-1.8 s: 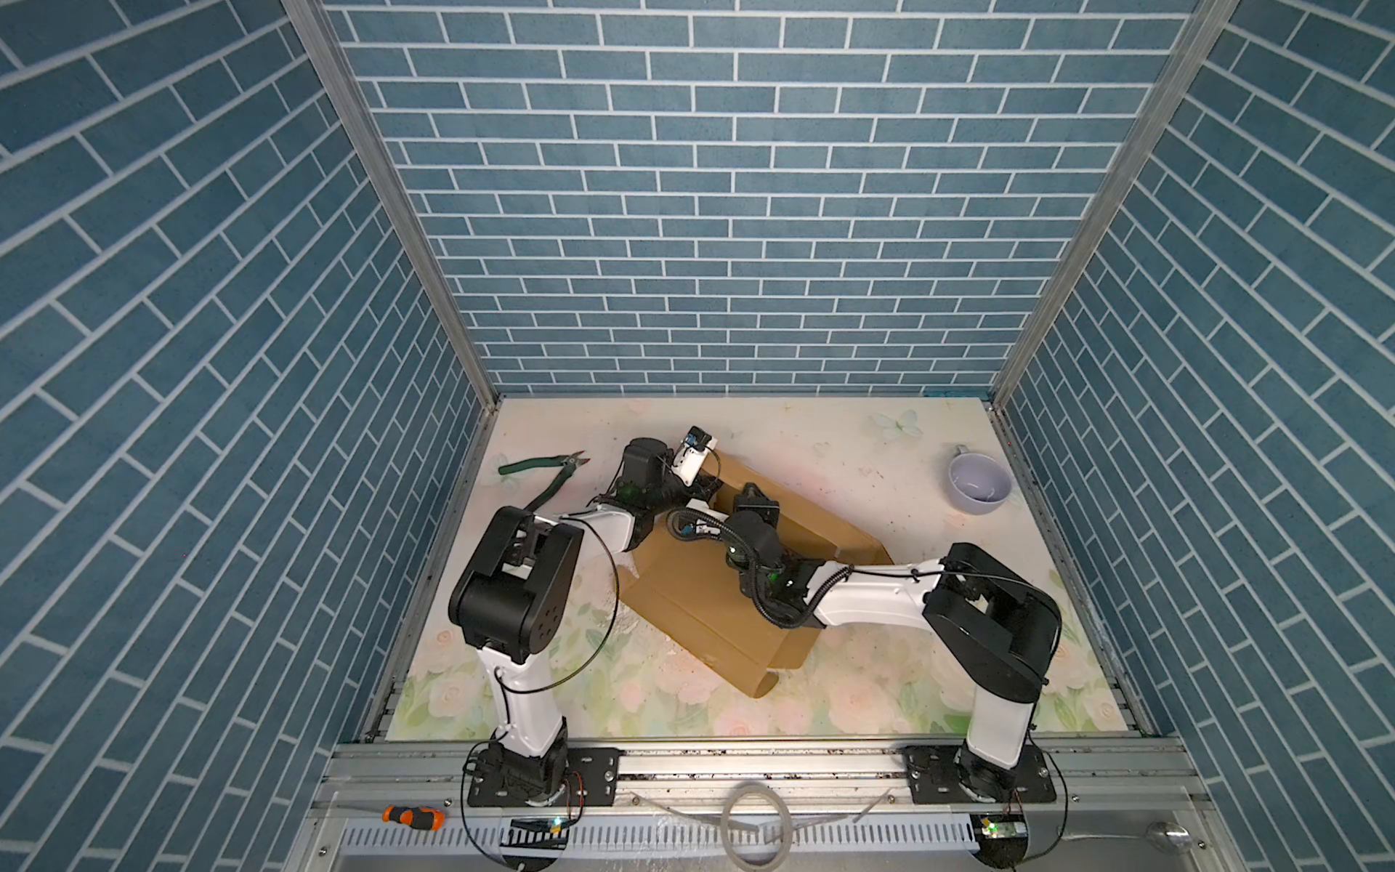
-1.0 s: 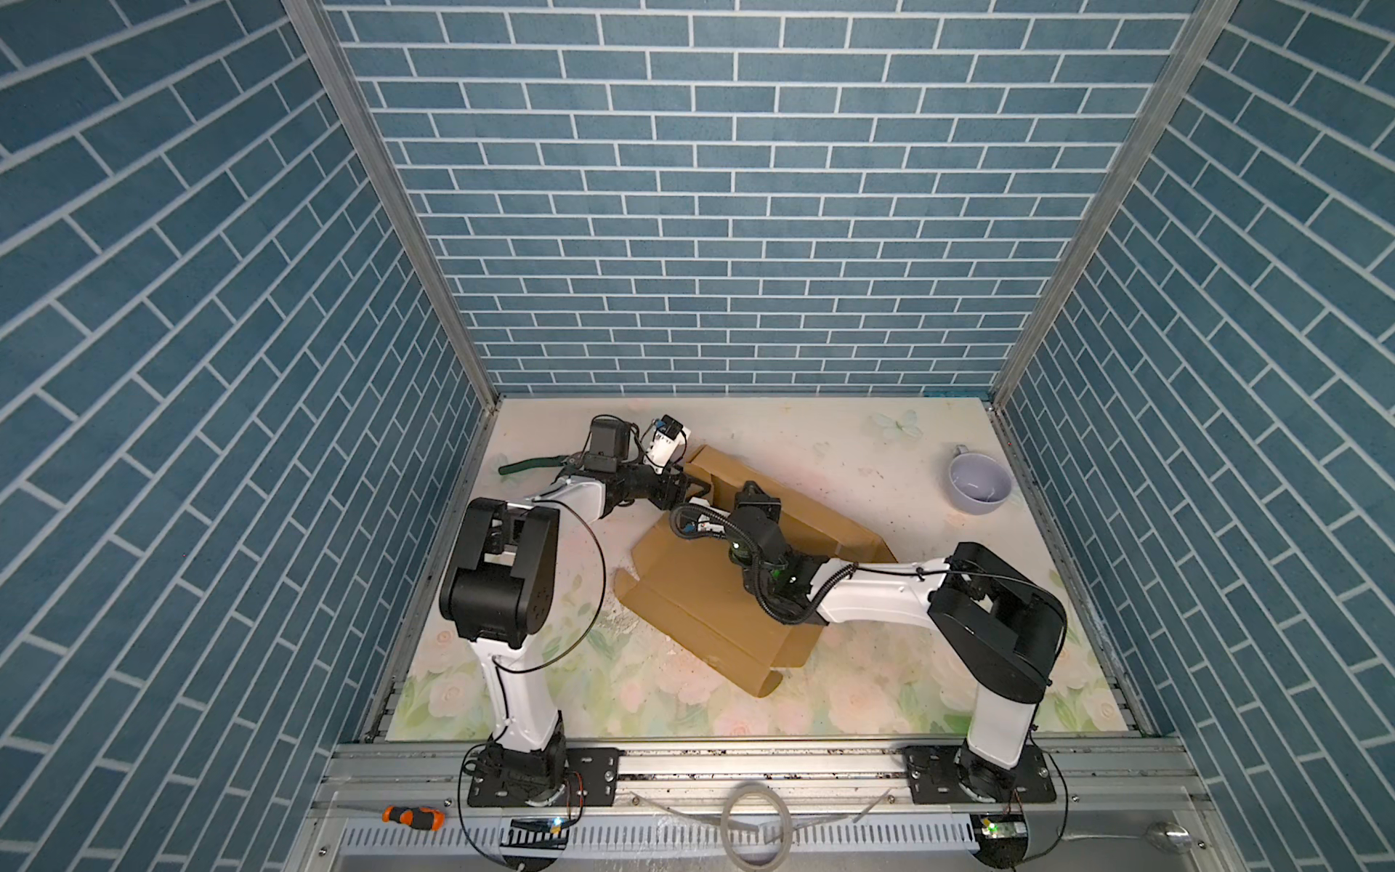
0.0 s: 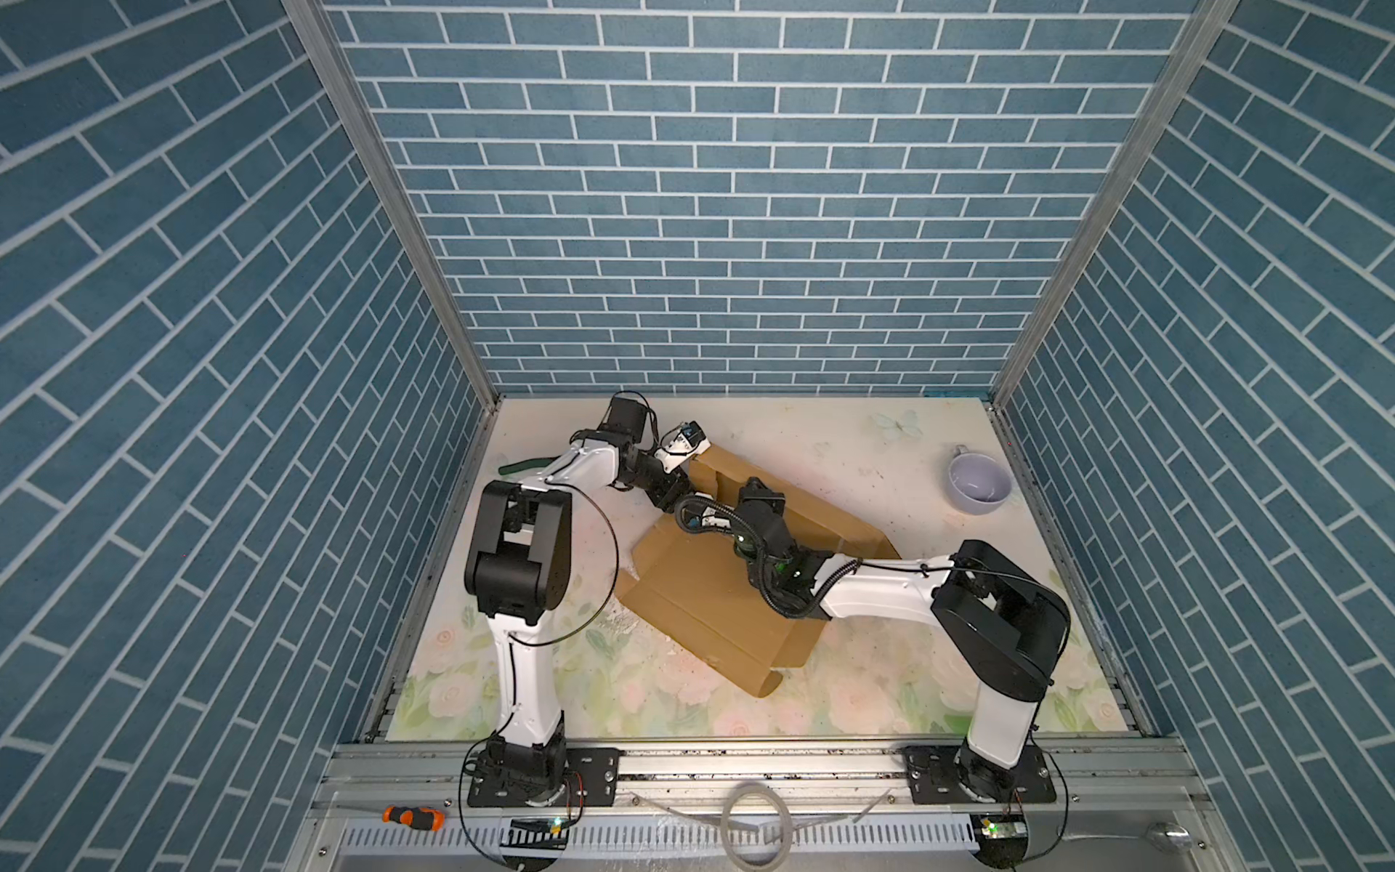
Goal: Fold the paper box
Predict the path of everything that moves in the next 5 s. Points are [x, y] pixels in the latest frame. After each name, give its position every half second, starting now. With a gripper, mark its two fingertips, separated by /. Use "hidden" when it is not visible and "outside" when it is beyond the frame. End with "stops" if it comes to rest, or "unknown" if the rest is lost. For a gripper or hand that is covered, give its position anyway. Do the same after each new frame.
robot's left gripper: [686, 478]/[702, 500] [683, 471]/[701, 491] [686, 487]/[701, 495] [684, 502]/[703, 509] [693, 497]/[702, 498] [695, 490]/[700, 491] [694, 489]/[700, 490] [698, 491]/[700, 492] [704, 475]/[706, 476] [706, 475]/[709, 476] [716, 478]/[718, 479]
robot's right gripper: [752, 482]/[752, 481] [753, 479]/[753, 479] [751, 480]/[751, 479] [749, 482]/[749, 482] [749, 482]/[749, 481] [748, 482]/[748, 481] [749, 481]/[749, 480] [749, 482]/[750, 481] [746, 506]/[758, 479] [742, 496]/[760, 475] [757, 463]/[777, 455]

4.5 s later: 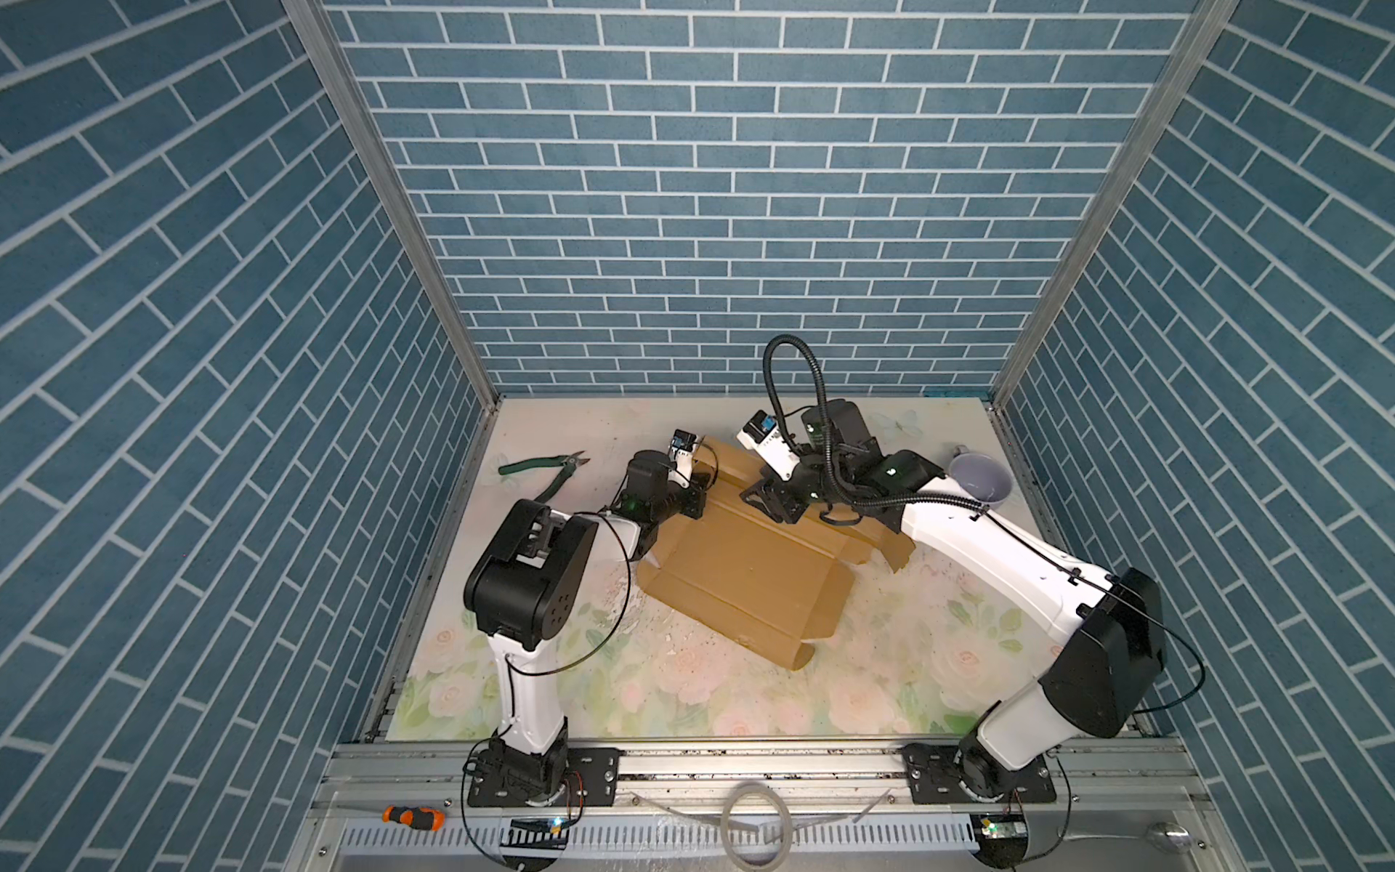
robot's left gripper: [706, 475]/[709, 476] [716, 478]/[719, 479] [717, 482]/[723, 485] [721, 466]/[734, 470] [731, 463]/[733, 464] [729, 464]/[732, 465] [727, 466]/[729, 467] [719, 472]/[721, 472] [700, 467]/[702, 468] [682, 474]/[684, 475] [677, 480]/[679, 481]
robot's right gripper: [742, 496]/[760, 475] [757, 463]/[777, 455] [763, 481]/[777, 477] [767, 483]/[780, 479] [767, 479]/[781, 476] [771, 485]/[782, 484] [775, 487]/[784, 486] [773, 493]/[787, 491] [791, 480]/[814, 478] [856, 477]/[882, 483] [830, 498]/[856, 514]

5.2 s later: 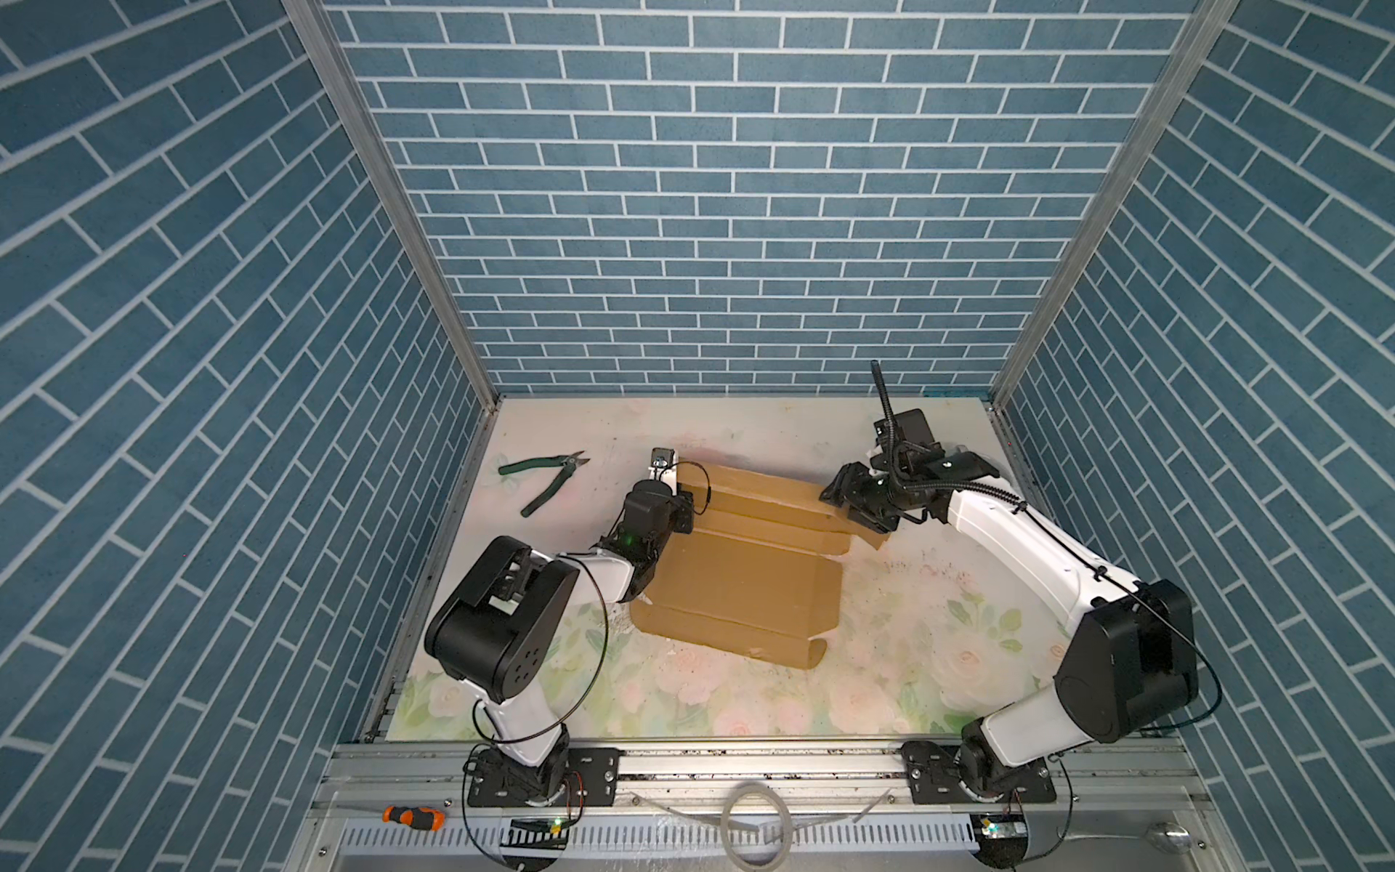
robot's right gripper: [822, 497]/[848, 514] [819, 493]/[826, 499] [821, 491]/[826, 496] [861, 480]/[885, 499] [866, 575]/[869, 577] [862, 560]/[863, 560] [842, 542]/[843, 542] [836, 540]/[837, 541] [826, 532]/[829, 533] [819, 524]/[828, 531] [863, 509]/[881, 515]

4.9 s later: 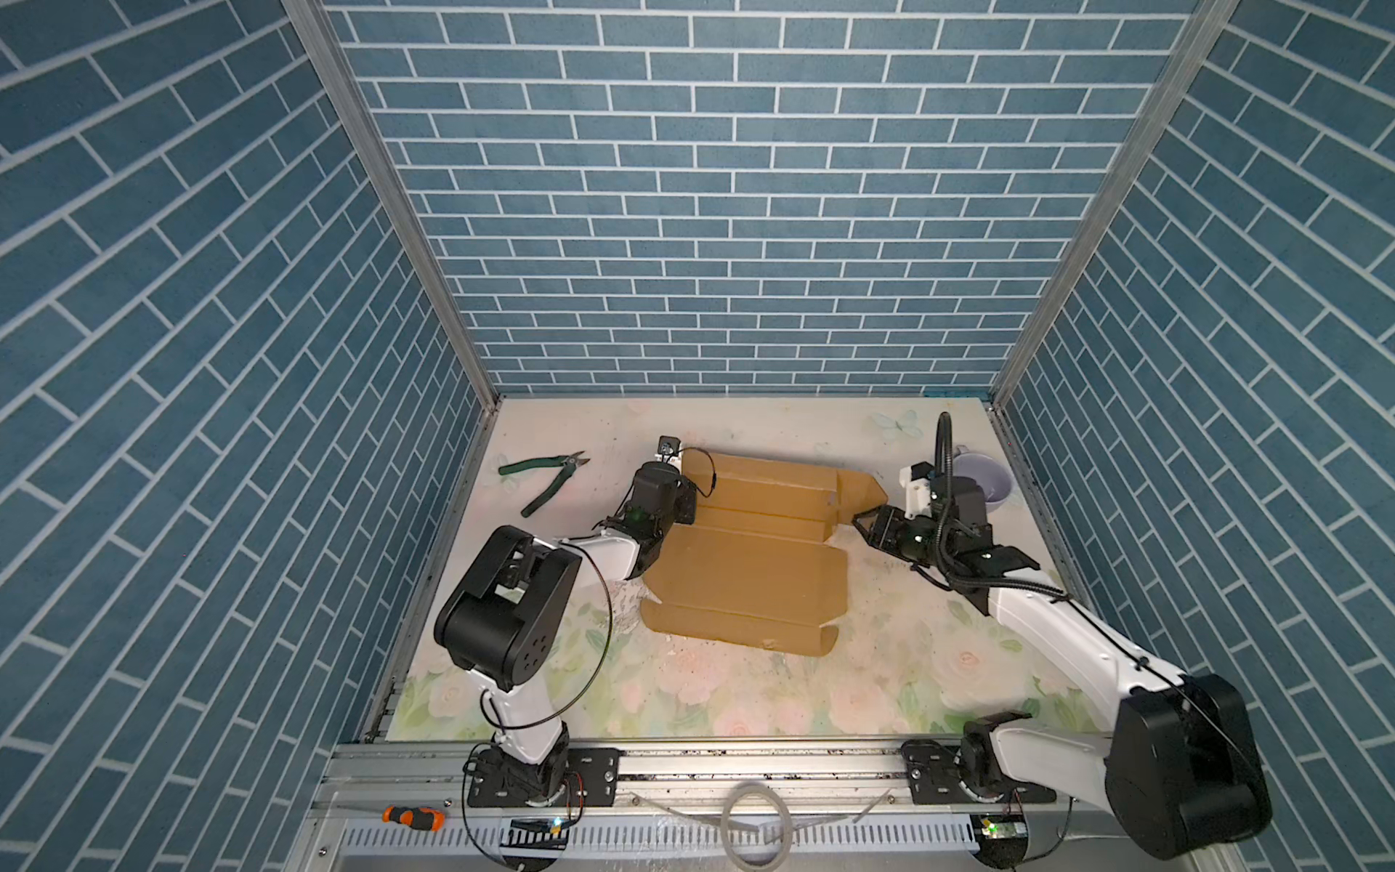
robot's right gripper: [853, 518]/[869, 526] [869, 461]/[897, 472] [835, 487]/[862, 503] [805, 486]/[832, 499] [807, 500]/[837, 508] [836, 522]/[873, 525] [836, 539]/[860, 536] [818, 599]/[833, 597] [807, 596]/[822, 595] [855, 533]/[893, 533] [844, 526]/[884, 521]

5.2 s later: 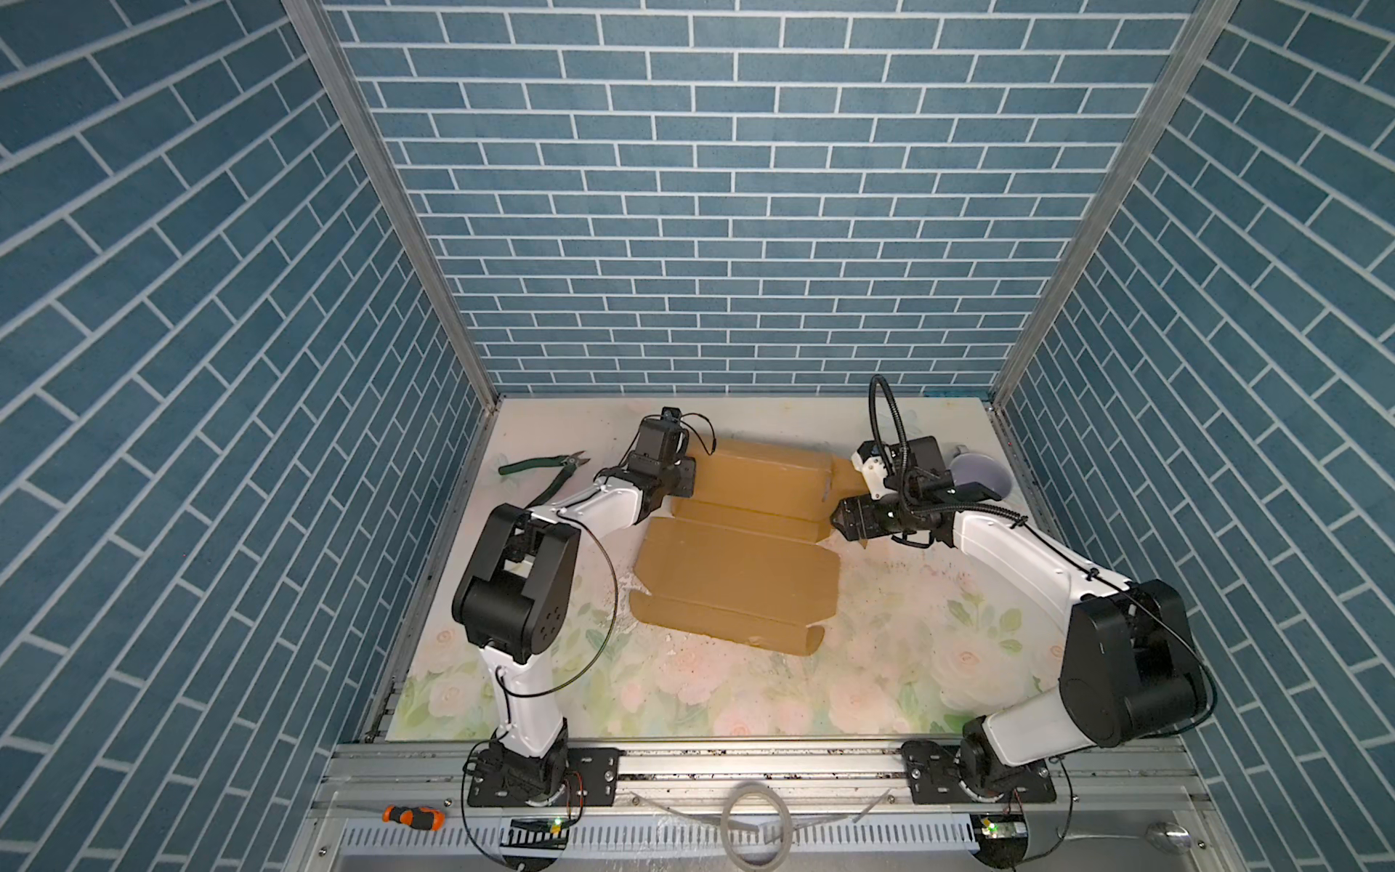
robot's right gripper: [832, 520]/[868, 513] [806, 523]/[836, 514] [792, 511]/[823, 500] [804, 508]/[834, 496] [826, 493]/[853, 480] [880, 492]/[907, 496] [834, 501]/[861, 497] [817, 512]/[844, 504] [808, 512]/[838, 505] [796, 506]/[816, 500] [805, 491]/[832, 485]

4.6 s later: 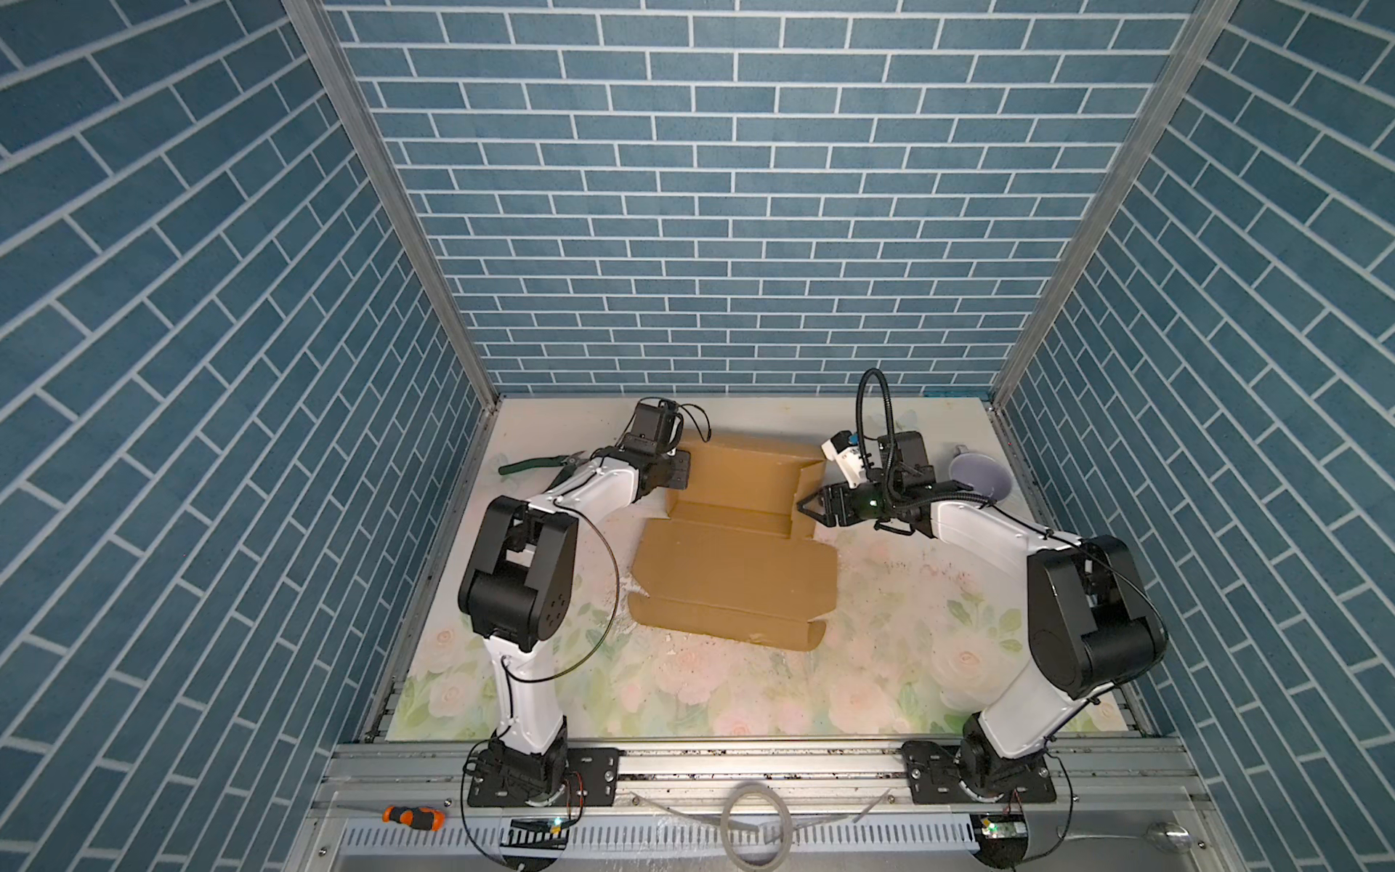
brown cardboard box: [737, 538] [741, 537] [747, 534] [754, 532] [763, 533] stops
robot's right gripper: [798, 507]/[816, 502] [807, 486]/[835, 479] [800, 490]/[824, 483] [825, 480]/[827, 479] [830, 478]/[832, 477] [825, 481]/[838, 478] [822, 490]/[842, 487] [825, 500]/[852, 498] [824, 510]/[854, 507] stops

